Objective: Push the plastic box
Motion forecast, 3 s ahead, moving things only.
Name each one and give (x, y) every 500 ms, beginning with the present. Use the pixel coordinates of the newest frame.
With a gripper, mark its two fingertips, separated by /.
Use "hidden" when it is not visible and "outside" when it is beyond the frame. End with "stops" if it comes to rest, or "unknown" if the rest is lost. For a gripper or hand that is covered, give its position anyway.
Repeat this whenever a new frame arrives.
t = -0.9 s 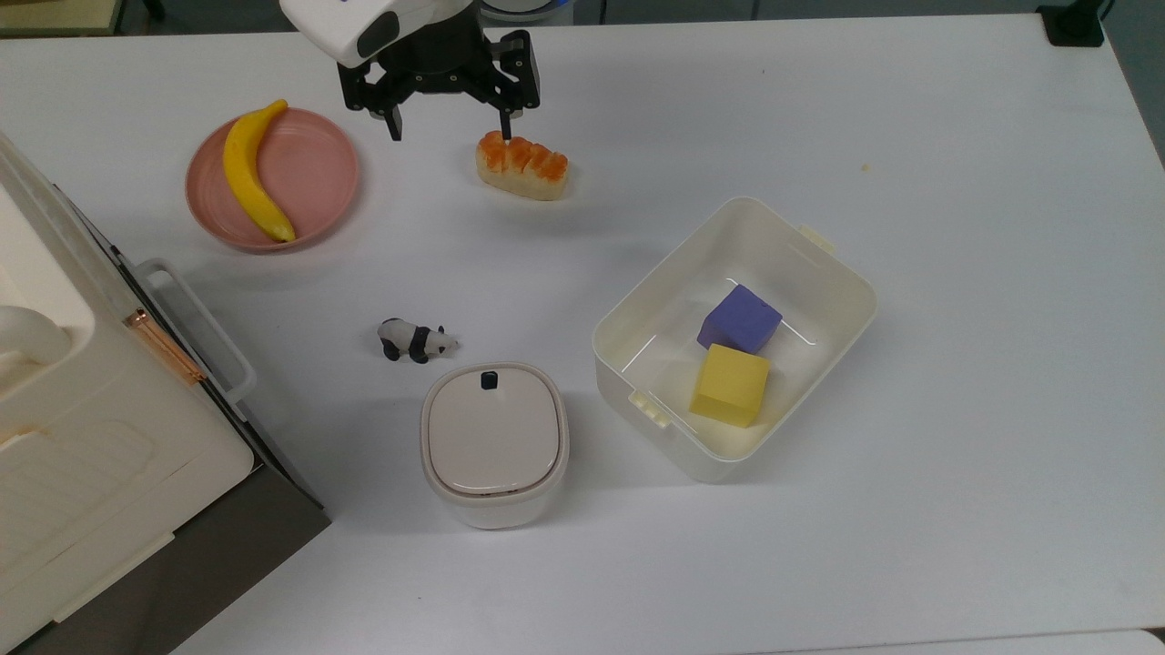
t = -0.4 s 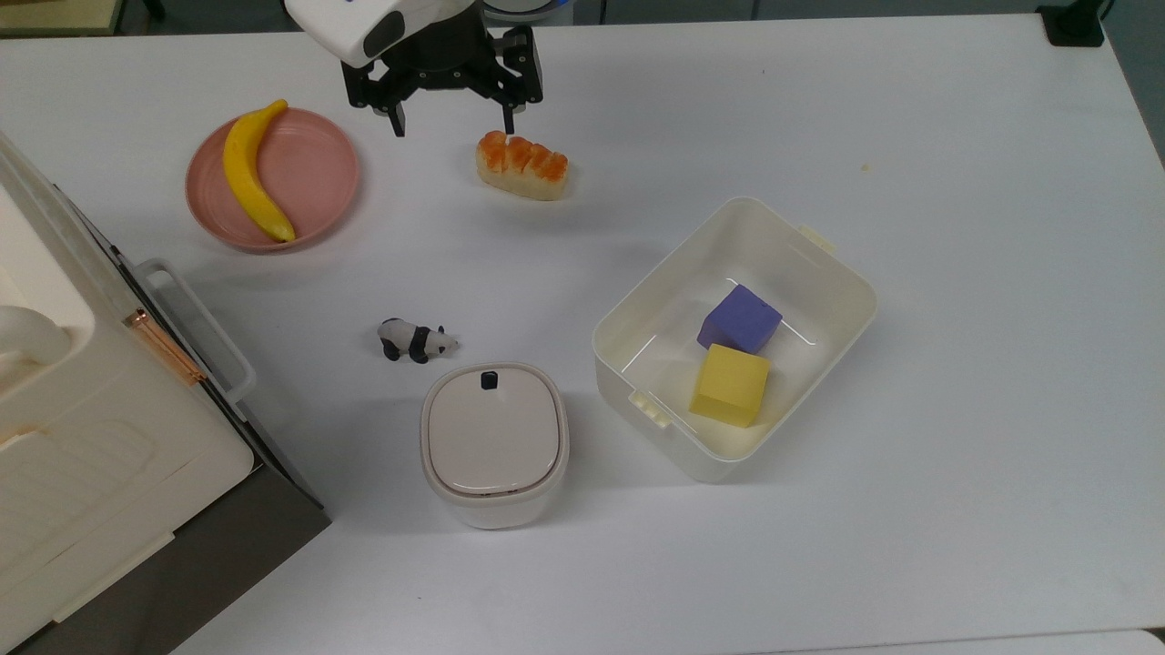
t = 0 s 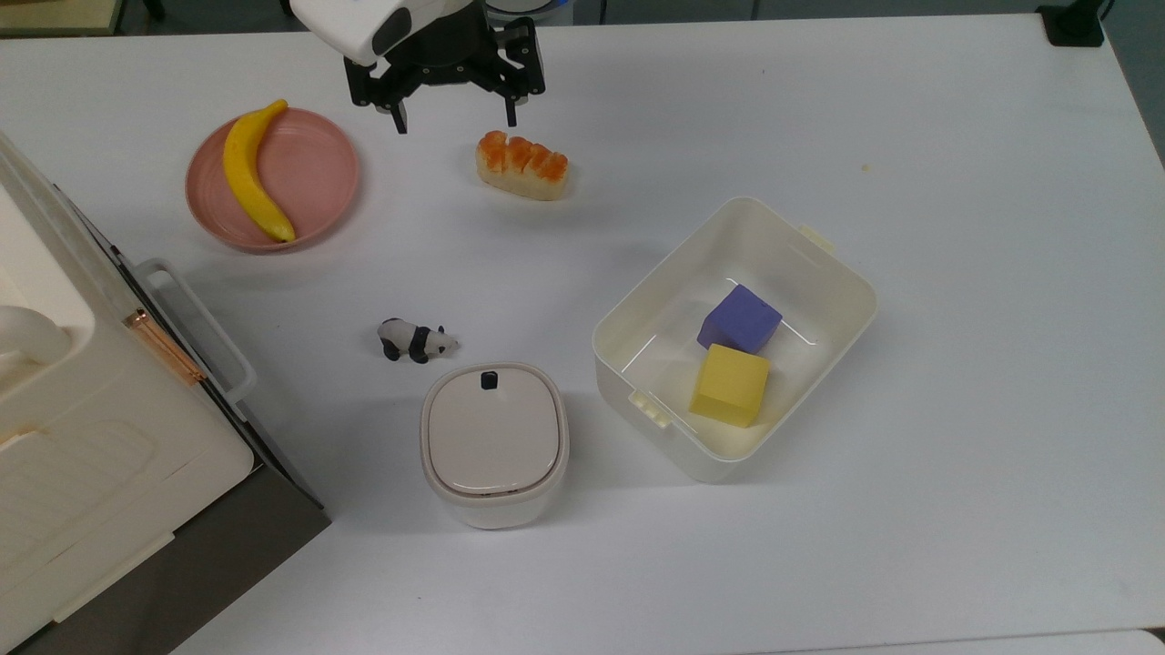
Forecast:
translucent plastic box: (734, 338) (734, 338) (734, 338) (734, 338) (755, 353) (768, 358) (768, 358)
blue cube: (739, 322) (739, 322) (739, 322) (739, 322) (754, 330) (764, 337) (764, 337)
yellow cube: (730, 386) (730, 386) (730, 386) (730, 386) (754, 396) (768, 402) (768, 402)
robot gripper: (402, 133)/(513, 126) (440, 157)/(534, 119) (519, 221)/(590, 167) (577, 292)/(644, 229) (634, 326)/(694, 254) (643, 329)/(703, 257) (497, 228)/(589, 197)

